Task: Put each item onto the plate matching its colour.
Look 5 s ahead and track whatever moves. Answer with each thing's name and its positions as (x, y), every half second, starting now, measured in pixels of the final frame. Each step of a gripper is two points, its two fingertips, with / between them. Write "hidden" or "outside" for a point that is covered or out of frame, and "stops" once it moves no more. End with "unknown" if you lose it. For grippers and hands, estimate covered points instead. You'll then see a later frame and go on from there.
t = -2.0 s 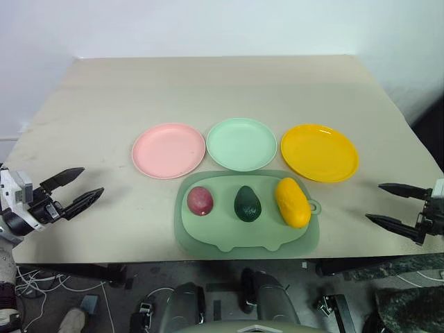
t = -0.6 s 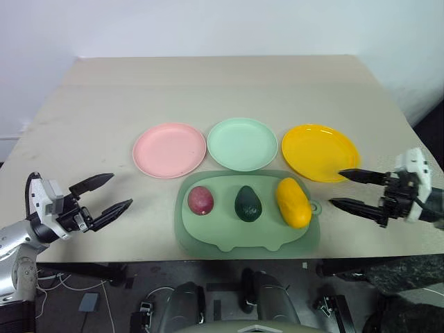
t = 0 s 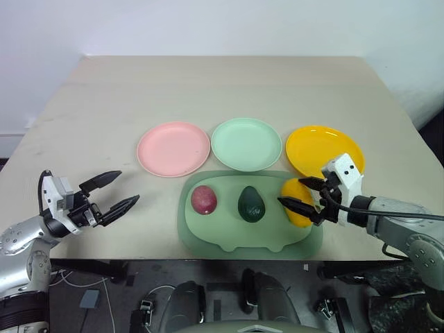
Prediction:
yellow mango: (297, 203) (298, 205) (295, 189) (319, 155) stops
dark green avocado: (248, 204) (248, 204) (248, 204) (248, 204) (248, 204) (248, 204) (248, 204) (248, 204) (248, 204) (246, 198) (243, 191)
right gripper: (298, 180)/(277, 198) (300, 195)/(278, 214) (298, 179)/(277, 200) (318, 145)/(300, 161) (329, 139)/(309, 154) (338, 147)/(319, 167) (332, 178)/(325, 211) (266, 171)/(247, 193) (253, 183)/(232, 201) (248, 186)/(231, 204) (247, 182)/(231, 201)

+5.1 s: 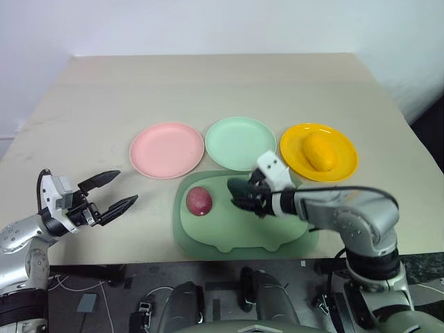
dark green avocado: (243, 190) (246, 134) (242, 141) (238, 142) (240, 141) (243, 141) stops
red passion fruit: (200, 201) (200, 201) (200, 201) (200, 201) (200, 201) (201, 201) (204, 200) (203, 191) (190, 151) (173, 146) (171, 149)
left gripper: (121, 171)/(138, 195) (124, 169)/(142, 191) (131, 166)/(149, 191) (140, 170)/(156, 196) (151, 174)/(165, 200) (180, 175)/(192, 203) (208, 177)/(219, 203) (209, 173)/(220, 195) (193, 133)/(206, 151) (173, 130)/(191, 145) (163, 115)/(185, 136)
right gripper: (246, 182)/(231, 200) (246, 123)/(232, 143) (274, 138)/(257, 153) (323, 165)/(311, 190) (358, 181)/(348, 212) (363, 186)/(350, 214) (356, 191)/(342, 218) (355, 191)/(340, 217) (353, 187)/(338, 213) (350, 186)/(335, 211) (349, 185)/(334, 210)

